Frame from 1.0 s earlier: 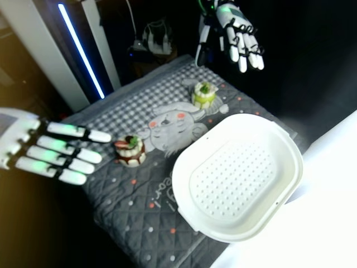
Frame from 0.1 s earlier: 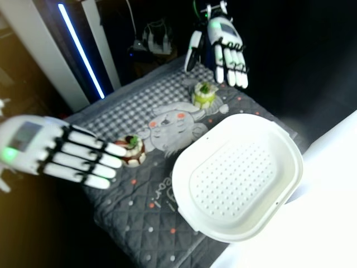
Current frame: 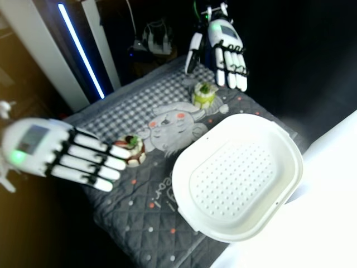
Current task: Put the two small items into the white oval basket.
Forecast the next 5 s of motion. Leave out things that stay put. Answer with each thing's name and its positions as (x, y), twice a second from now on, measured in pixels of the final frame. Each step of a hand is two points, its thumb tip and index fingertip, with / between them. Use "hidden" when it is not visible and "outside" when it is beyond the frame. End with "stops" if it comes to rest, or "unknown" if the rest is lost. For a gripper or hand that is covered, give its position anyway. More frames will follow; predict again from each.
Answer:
green toy cake: (204, 95) (204, 95) (204, 96) (204, 96) (204, 91) (204, 84) (209, 80) (229, 94) (252, 113) (255, 139) (270, 172)
white oval basket: (237, 178) (237, 178) (237, 178) (237, 178) (237, 178) (237, 178) (237, 178) (237, 178) (237, 177) (231, 181) (229, 180)
left robot hand: (102, 143)/(131, 155) (118, 138)/(152, 140) (124, 142)/(157, 146) (128, 141)/(158, 148) (128, 139)/(154, 146) (127, 137)/(149, 142) (134, 136)/(152, 141) (173, 146)/(191, 151) (199, 156)/(221, 163) (201, 155)/(241, 167) (188, 146)/(230, 157)
right robot hand: (187, 74)/(221, 86) (189, 77)/(224, 92) (189, 84)/(217, 102) (189, 90)/(207, 109) (190, 90)/(205, 105) (191, 85)/(207, 96) (195, 86)/(214, 91) (215, 103)/(241, 106) (233, 118)/(271, 131) (228, 124)/(281, 154) (221, 111)/(282, 132)

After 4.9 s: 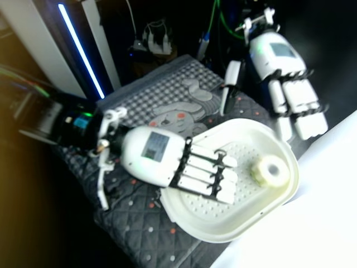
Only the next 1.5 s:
left robot hand: (195, 150)/(237, 163) (157, 128)/(202, 133) (120, 106)/(167, 103) (89, 88)/(139, 79)
right robot hand: (223, 115)/(286, 141) (213, 93)/(270, 97) (204, 70)/(254, 54) (197, 52)/(242, 20)

